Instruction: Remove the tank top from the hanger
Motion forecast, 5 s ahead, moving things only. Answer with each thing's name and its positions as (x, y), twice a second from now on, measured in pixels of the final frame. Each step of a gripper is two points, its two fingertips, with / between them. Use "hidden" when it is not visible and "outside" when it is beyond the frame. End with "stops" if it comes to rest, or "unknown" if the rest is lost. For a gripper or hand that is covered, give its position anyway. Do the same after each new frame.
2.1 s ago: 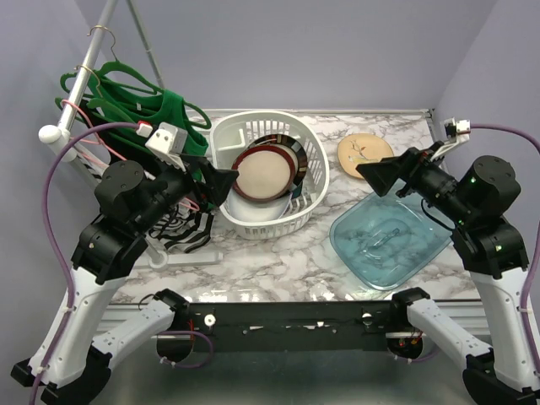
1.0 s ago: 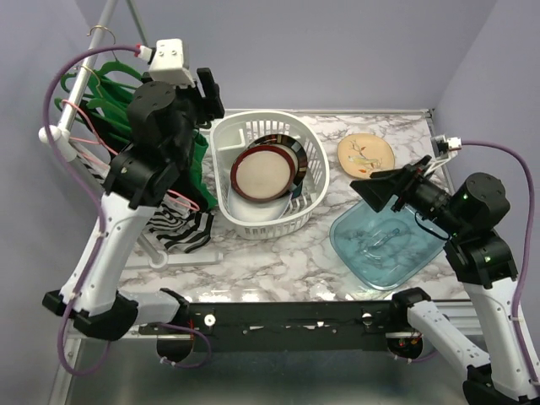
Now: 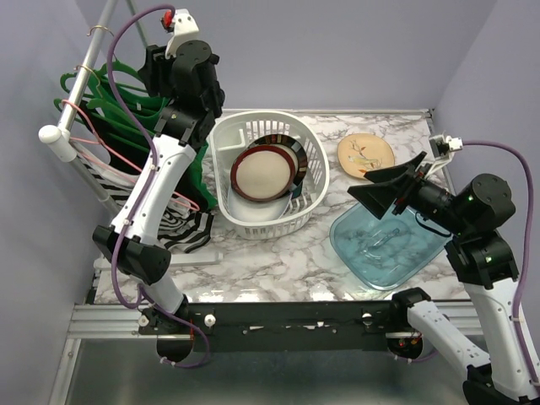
green tank top: (165, 139) (165, 139) (164, 138) (161, 136) (160, 131) (174, 124) (191, 118) (206, 131) (226, 164) (228, 174) (227, 177)
green hanger: (132, 91) (132, 91) (133, 93) (134, 99) (138, 94) (162, 77) (179, 74) (193, 93) (221, 125) (224, 140) (224, 144)
robot's left gripper: (137, 73)/(156, 68) (127, 75)/(145, 69) (130, 74)/(145, 70) (133, 72)/(137, 71) (134, 66)/(134, 66) (164, 57)/(164, 57) (183, 49)/(183, 49) (183, 55)/(183, 55) (206, 106)/(206, 106) (211, 124)/(211, 124) (213, 125)/(213, 125)
robot's right gripper: (350, 184)/(364, 172) (349, 186)/(364, 172) (350, 184)/(365, 170) (350, 184)/(365, 170) (352, 187)/(367, 171) (354, 189)/(369, 172) (352, 184)/(367, 169) (346, 130)/(359, 114) (283, 103)/(294, 89) (255, 102)/(271, 94) (258, 103)/(259, 102)

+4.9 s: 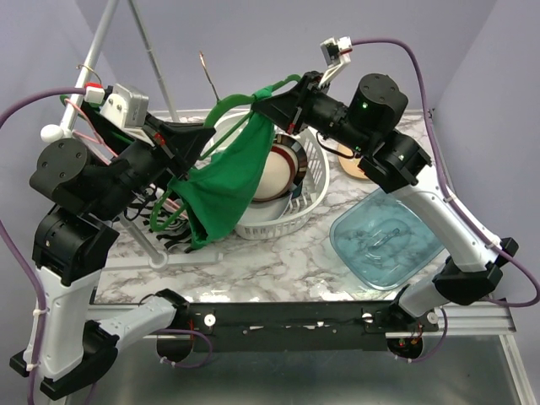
green tank top: (227, 177) (229, 179) (231, 174) (239, 162) (242, 167) (249, 165) (250, 158) (247, 154) (249, 156) (242, 169) (227, 182)
green hanger: (224, 143) (226, 147) (217, 151) (219, 156) (214, 158) (219, 151) (220, 145) (203, 151) (211, 158) (210, 157) (198, 123)
robot's left gripper: (213, 125)/(213, 125) (213, 128)/(213, 128) (205, 131)/(205, 131) (204, 140)/(204, 140) (203, 142)/(203, 142) (209, 130)/(209, 130) (204, 125)/(204, 125) (181, 148)/(181, 148) (196, 156)/(196, 156) (194, 156)/(194, 156) (176, 134)/(176, 134)
robot's right gripper: (256, 102)/(256, 102) (259, 108)/(263, 106) (273, 98)/(273, 98) (309, 74)/(309, 74) (290, 122)/(290, 122) (281, 150)/(281, 150) (290, 145)/(290, 145) (313, 78)/(313, 78) (314, 73)/(314, 73) (299, 83)/(299, 83) (283, 126)/(283, 126)

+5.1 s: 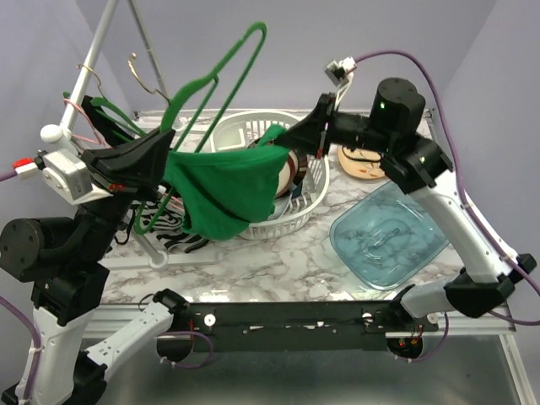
green tank top: (225, 184) (218, 195) (227, 217) (260, 228) (328, 204) (396, 178) (379, 167) (408, 192) (389, 217) (383, 228) (380, 235)
green hanger: (196, 118) (174, 70) (148, 52) (114, 51) (121, 74) (150, 109) (169, 122) (175, 125) (180, 127) (184, 127) (187, 128)
robot's left gripper: (170, 124)/(170, 124) (151, 70)/(151, 70) (127, 51)/(127, 51) (82, 46)/(82, 46) (82, 77)/(82, 77) (141, 107)/(141, 107) (155, 115)/(155, 115) (156, 114)/(156, 114) (163, 112)/(163, 112) (169, 111)/(169, 111) (176, 109)/(176, 109)
robot's right gripper: (277, 137)/(277, 137) (271, 228)/(271, 228) (296, 232)/(296, 232) (314, 231)/(314, 231) (379, 144)/(379, 144) (470, 43)/(470, 43) (420, 90)/(420, 90) (460, 108)/(460, 108) (409, 142)/(409, 142) (412, 193)/(412, 193) (389, 216)/(402, 224)

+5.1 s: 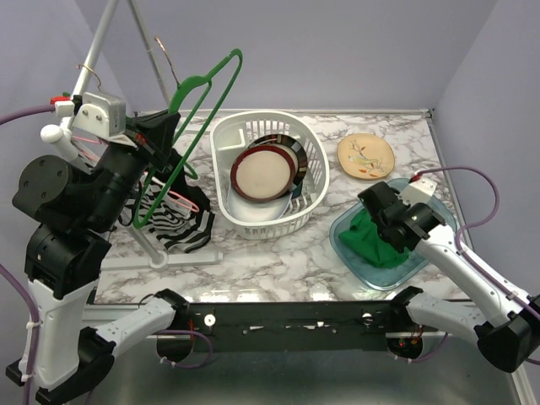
green hanger: (187, 128) (197, 118) (183, 108) (170, 99) (159, 90) (155, 83) (144, 81) (138, 84) (132, 86) (135, 87) (137, 87)
robot's left gripper: (179, 109)/(179, 109) (189, 93)/(189, 93) (185, 73)/(185, 73) (153, 72)/(153, 72) (150, 64)/(150, 64) (146, 59)/(146, 59) (128, 63)/(128, 63) (131, 72)/(157, 57) (138, 72)/(173, 61) (142, 89)/(177, 82) (123, 111)/(152, 100)
robot's right gripper: (386, 213)/(405, 225) (374, 181)/(405, 193) (363, 177)/(394, 185) (366, 175)/(397, 183) (364, 176)/(395, 184) (364, 176)/(395, 184) (361, 176)/(392, 183) (356, 174)/(386, 180) (351, 179)/(380, 184) (350, 185)/(378, 188) (349, 189)/(376, 191)

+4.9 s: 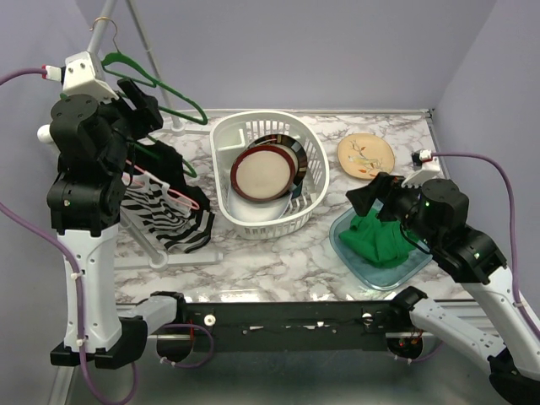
black tank top: (152, 165) (152, 165) (154, 163) (157, 159) (158, 152) (157, 154) (158, 160) (160, 170) (164, 178) (171, 182) (181, 183)
green hanger: (127, 132) (123, 130) (125, 128) (130, 124) (137, 123) (131, 124) (125, 130) (129, 144) (140, 156) (153, 164) (173, 164)
robot's left gripper: (124, 106)/(154, 95) (117, 117)/(144, 106) (124, 121)/(144, 112) (135, 114)/(143, 111) (133, 103)/(135, 102) (128, 108)/(130, 107) (112, 114)/(114, 113) (126, 139)/(128, 138) (134, 151)/(136, 150) (141, 163)/(143, 163) (162, 167)/(164, 167)
robot's right gripper: (349, 189)/(376, 191) (348, 189)/(375, 191) (346, 189)/(373, 191) (350, 189)/(376, 191) (349, 189)/(376, 191) (346, 192)/(371, 192) (334, 185)/(357, 181) (304, 186)/(321, 175) (221, 200)/(223, 169) (196, 177)/(201, 144) (178, 138)/(195, 111)

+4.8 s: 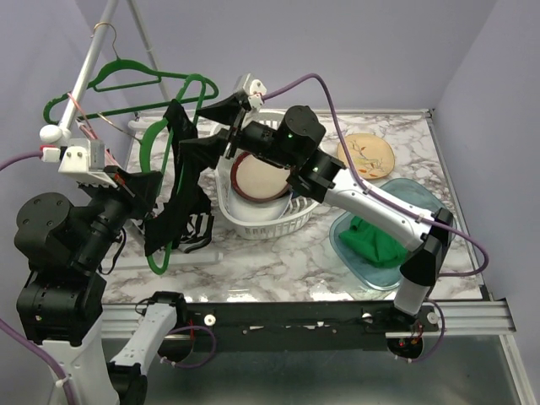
black tank top: (179, 184) (185, 181) (198, 166) (206, 164) (203, 177) (200, 188) (195, 200) (196, 217) (228, 260) (260, 242) (386, 207)
green hanger: (170, 165) (177, 162) (182, 164) (187, 165) (182, 158) (164, 127) (143, 96) (127, 72) (121, 63) (128, 89) (153, 106)
robot's left gripper: (158, 168)/(160, 168) (166, 166)/(168, 166) (169, 163)/(171, 164) (180, 167)/(181, 168) (171, 158)/(173, 158) (151, 131)/(153, 131) (129, 95)/(131, 94) (117, 85)/(119, 85) (108, 72)/(109, 71) (120, 93)/(122, 92) (139, 109)/(141, 109)
robot's right gripper: (178, 144)/(194, 114) (186, 122)/(187, 120) (211, 66)/(211, 66) (235, 57)/(235, 57) (230, 89)/(230, 89) (221, 116)/(221, 116) (213, 215)/(213, 215) (239, 274)/(239, 274) (258, 290)/(258, 290) (294, 205)/(294, 205) (403, 68)/(403, 68)

